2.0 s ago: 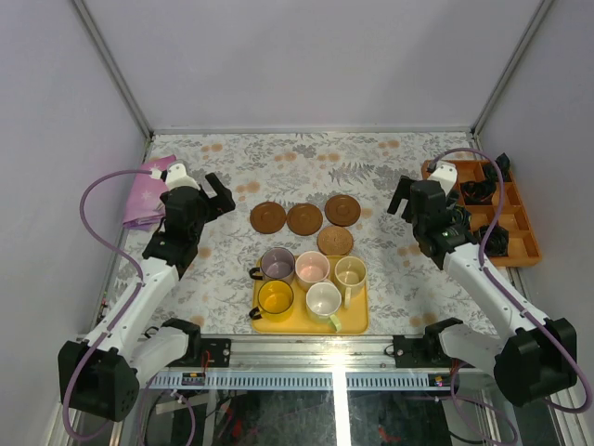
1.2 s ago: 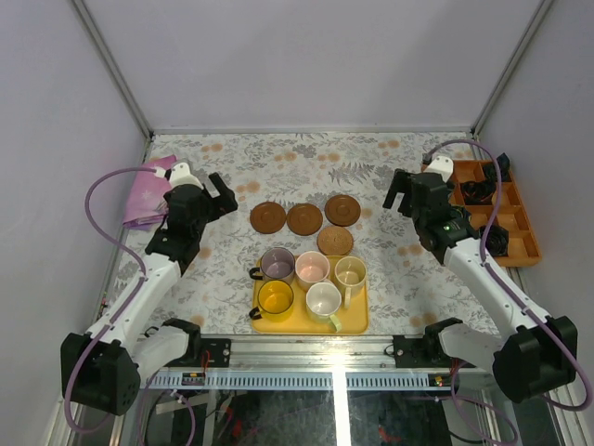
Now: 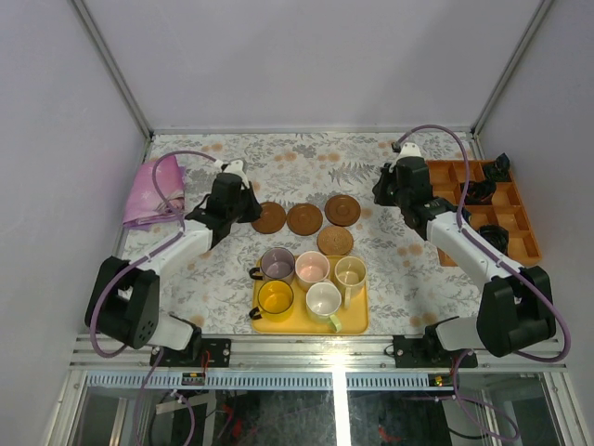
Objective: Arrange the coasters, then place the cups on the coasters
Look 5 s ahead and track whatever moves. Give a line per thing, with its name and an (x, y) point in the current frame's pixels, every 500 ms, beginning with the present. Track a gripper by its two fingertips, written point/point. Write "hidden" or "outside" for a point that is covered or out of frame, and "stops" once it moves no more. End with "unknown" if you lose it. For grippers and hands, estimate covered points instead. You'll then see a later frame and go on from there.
dark wooden coaster: (267, 217) (268, 217) (268, 217) (269, 218) (262, 219) (250, 220) stops
dark wooden coaster: (304, 219) (304, 219) (304, 219) (304, 219) (297, 215) (285, 214) stops
dark wooden coaster: (343, 210) (343, 210) (343, 210) (343, 210) (345, 204) (351, 191) stops
light woven coaster: (335, 241) (335, 241) (335, 241) (335, 240) (328, 230) (318, 201) stops
light woven coaster: (335, 242) (335, 242) (335, 242) (335, 241) (328, 232) (318, 202) stops
robot's left gripper: (260, 208)/(260, 208) (277, 222)/(277, 222) (281, 234)/(281, 234) (289, 228)/(289, 228) (305, 219)/(305, 220) (294, 207)/(294, 207) (294, 199)/(296, 198) (296, 178)/(308, 177) (297, 184)/(305, 183) stops
robot's right gripper: (375, 189)/(375, 189) (363, 199)/(363, 199) (353, 225)/(353, 225) (331, 234)/(331, 234) (324, 224)/(324, 224) (311, 196)/(311, 196) (314, 190)/(320, 189) (322, 180)/(337, 179) (325, 201)/(337, 201) (322, 201)/(333, 202) (321, 202)/(332, 203)

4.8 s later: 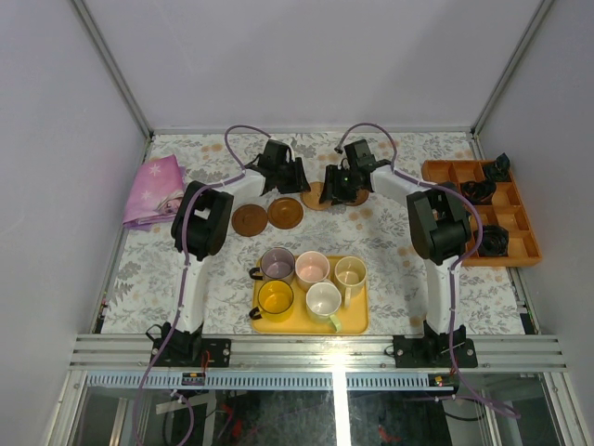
light woven coaster: (317, 196) (317, 196) (317, 196) (317, 196) (317, 196) (317, 196) (320, 194) (314, 188) (288, 185) (257, 184) (245, 187)
robot's left gripper: (297, 189)/(306, 187) (298, 189)/(307, 187) (298, 188)/(307, 187) (299, 188)/(308, 186) (300, 189)/(309, 186) (300, 190)/(310, 187) (305, 188)/(307, 187) (304, 185)/(306, 184) (275, 175)/(275, 175) (244, 179)/(245, 178) (222, 187)/(231, 180)
robot's right gripper: (321, 202)/(332, 203) (322, 203)/(333, 204) (324, 203)/(335, 204) (323, 201)/(334, 201) (322, 200)/(332, 201) (322, 200)/(332, 201) (323, 200)/(333, 201) (326, 200)/(336, 200) (329, 185)/(335, 185) (323, 181)/(327, 180) (317, 190)/(322, 189)

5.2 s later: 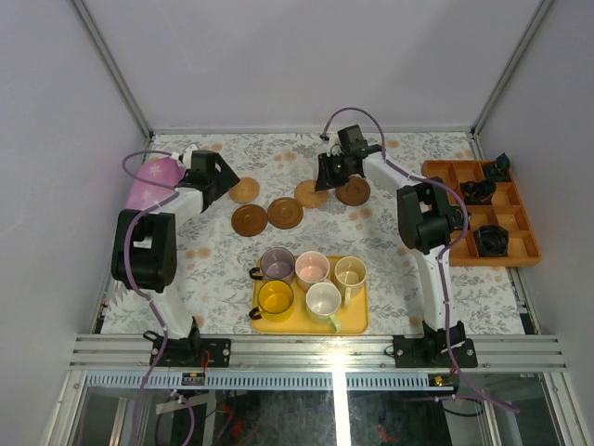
dark wooden coaster: (285, 214) (285, 214) (285, 214) (286, 213) (290, 209) (293, 202) (292, 203) (291, 206) (295, 203) stops
dark wooden coaster: (353, 191) (353, 191) (355, 191) (360, 190) (360, 190) (360, 190) (360, 190) (360, 190) (360, 191) (362, 193) (368, 199)
light woven coaster: (312, 193) (312, 193) (318, 197) (329, 203) stops
robot's left gripper: (213, 193)/(232, 178) (238, 185)/(245, 180) (292, 194)/(296, 193) (285, 202)/(289, 201) (293, 203)/(297, 203) (297, 196)/(300, 195) (294, 201)/(297, 201) (295, 202)/(300, 201) stops
robot's right gripper: (316, 190)/(320, 189) (315, 193)/(320, 193) (327, 196)/(330, 196) (334, 202)/(338, 201) (333, 204)/(337, 203) (333, 204)/(337, 203) (333, 190)/(337, 190) (352, 187)/(356, 187) (359, 196)/(363, 196) (364, 201)/(368, 201) (372, 206)/(375, 206)

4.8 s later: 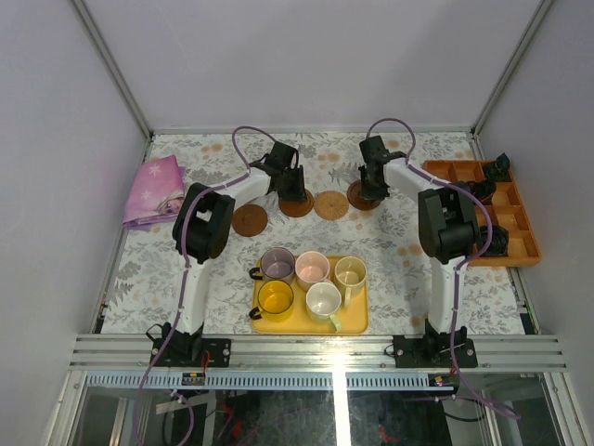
dark wooden coaster: (365, 195) (374, 206) stops
light woven coaster: hidden hidden hidden hidden hidden hidden hidden (243, 190) (243, 190) (241, 188) (232, 196)
robot's left gripper: (298, 199)/(303, 198) (298, 199)/(303, 199) (297, 201)/(302, 200) (294, 203)/(299, 203) (289, 205)/(294, 204) (289, 205)/(293, 204) (288, 205)/(293, 204) (285, 185)/(292, 183) (252, 191)/(259, 188) (243, 188)/(250, 186) (226, 198)/(232, 194)
robot's right gripper: (368, 203)/(372, 202) (375, 215)/(378, 214) (370, 217)/(373, 217) (364, 212)/(367, 212) (360, 204)/(363, 204) (358, 201)/(361, 201) (357, 200)/(359, 200) (360, 193)/(363, 193) (363, 193)/(366, 193) (361, 199)/(364, 198) (358, 200)/(361, 200)

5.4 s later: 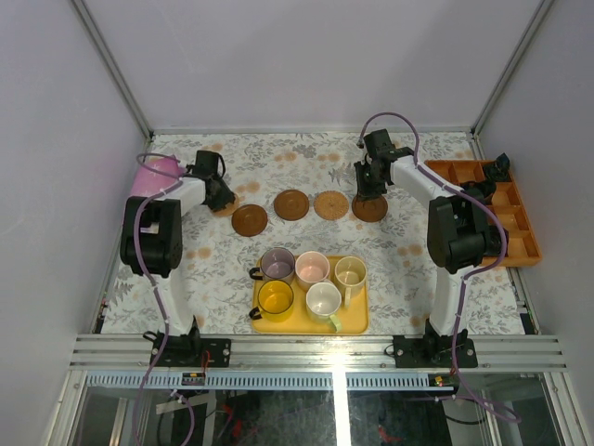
dark wooden coaster: (250, 220) (250, 220) (250, 220) (250, 220) (253, 217) (258, 210) (257, 207) stops
robot's left gripper: (223, 205)/(228, 201) (229, 188)/(230, 187) (255, 204)/(255, 204) (250, 216)/(251, 215) (252, 216)/(253, 216) (259, 206)/(260, 205) (253, 202)/(254, 202) stops

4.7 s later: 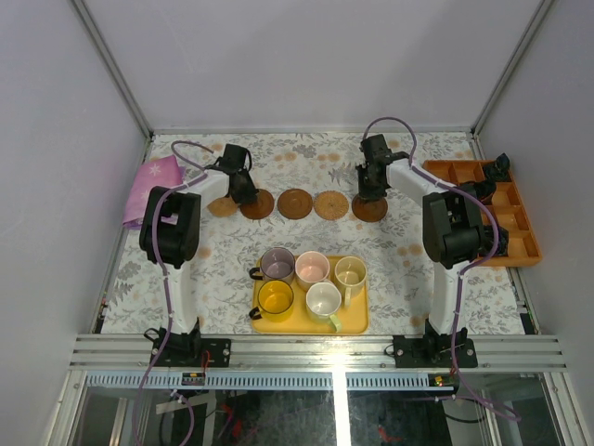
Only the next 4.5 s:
robot's left gripper: (252, 200)/(252, 200) (252, 204)/(253, 203) (251, 193)/(254, 191) (239, 206)/(262, 196) (237, 209)/(264, 199) (236, 218)/(263, 208) stops
robot's right gripper: (362, 202)/(364, 202) (362, 200)/(367, 199) (366, 195)/(373, 194) (371, 212)/(390, 212) (355, 244)/(385, 241) (349, 273)/(378, 267) (344, 283)/(372, 275) (347, 293)/(373, 284) (358, 299)/(379, 292) (357, 296)/(369, 292)

